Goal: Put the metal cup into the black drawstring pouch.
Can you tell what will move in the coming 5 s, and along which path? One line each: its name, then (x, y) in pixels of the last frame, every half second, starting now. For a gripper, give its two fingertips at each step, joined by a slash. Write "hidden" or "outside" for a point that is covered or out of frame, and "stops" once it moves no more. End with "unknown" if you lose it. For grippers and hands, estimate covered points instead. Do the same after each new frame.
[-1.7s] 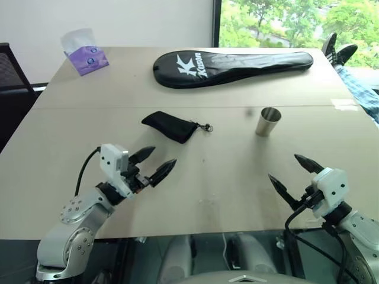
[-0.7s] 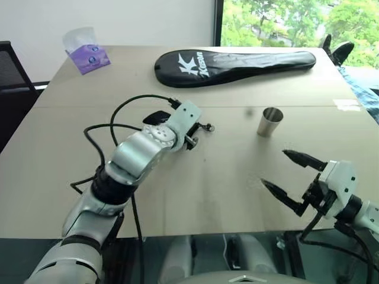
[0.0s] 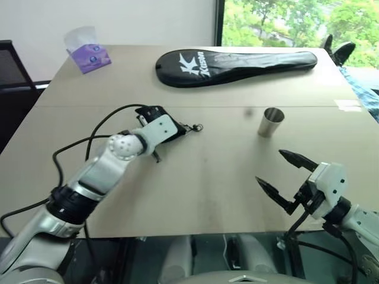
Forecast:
black drawstring pouch: (161, 124) (154, 123) (150, 122) (153, 122) (157, 121) (161, 121) (174, 126) (196, 133) (203, 133) (201, 130) (196, 126)
metal cup: (268, 122) (268, 122) (268, 122) (268, 122) (268, 122) (273, 122) (271, 132) (249, 142) (229, 141) (218, 151) (211, 146)
left gripper: (159, 111)/(173, 131) (157, 115)/(168, 130) (158, 117)/(166, 128) (162, 117)/(169, 126) (166, 118)/(172, 124) (171, 119)/(176, 124) (188, 126)/(190, 130) (211, 133)/(212, 138) (216, 135)/(215, 139) stops
right gripper: (255, 176)/(278, 150) (252, 176)/(275, 151) (251, 177)/(273, 151) (256, 165)/(281, 142) (269, 133)/(289, 120) (281, 114)/(287, 109) (278, 130)/(281, 124) (258, 143)/(261, 134) (237, 143)/(239, 133) (222, 152)/(225, 145) (211, 143)/(215, 137)

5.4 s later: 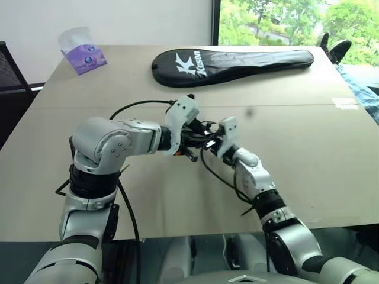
black drawstring pouch: (191, 119) (188, 114) (182, 119) (176, 135) (176, 136) (176, 135) (176, 132) (176, 126) (177, 129) (180, 132) (175, 110)
metal cup: (203, 136) (199, 129) (196, 132) (197, 145) (198, 146) (196, 145) (192, 143) (185, 134) (187, 135) (192, 133) (187, 110)
left gripper: (213, 135)/(213, 139) (213, 128)/(213, 132) (205, 129)/(205, 134) (194, 139)/(194, 143) (194, 142)/(194, 146) (194, 142)/(194, 146) (195, 140)/(195, 144) (200, 137)/(200, 141) (200, 135)/(200, 138) (192, 120)/(194, 123) (181, 93)/(182, 96)
right gripper: (202, 132)/(205, 127) (199, 126)/(203, 121) (197, 131)/(201, 122) (201, 148)/(206, 130) (205, 152)/(214, 133) (206, 148)/(214, 138) (205, 141)/(206, 138) (195, 135)/(197, 131) (196, 135)/(199, 129) (201, 133)/(214, 118) (228, 135)/(248, 114)

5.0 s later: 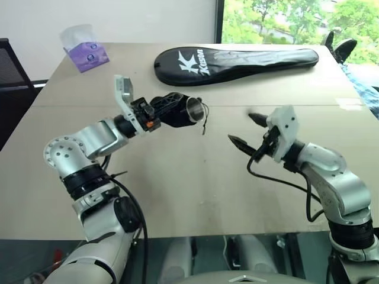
black drawstring pouch: (175, 110) (168, 107) (162, 112) (159, 121) (187, 123) (224, 112) (224, 115) (221, 119) (213, 122) (209, 131) (207, 132)
metal cup: (187, 110) (180, 109) (175, 114) (172, 122) (190, 124) (224, 109) hidden hidden hidden hidden hidden
left gripper: (181, 93)/(182, 96) (174, 91)/(175, 93) (167, 97)/(169, 100) (163, 106)/(165, 109) (180, 108)/(183, 111) (185, 91)/(194, 93) (216, 72)/(226, 79) (230, 74)/(236, 82) (216, 97)/(220, 100) (221, 117)/(226, 122) (198, 110)/(211, 118)
right gripper: (228, 135)/(248, 114) (195, 138)/(213, 121) (201, 122)/(212, 111) (214, 102)/(217, 98) (231, 83)/(234, 77) (232, 31)/(235, 25) (222, 40)/(225, 33) (229, 34)/(232, 28) (283, 19)/(286, 16) (294, 103)/(299, 98) (276, 146)/(295, 134)

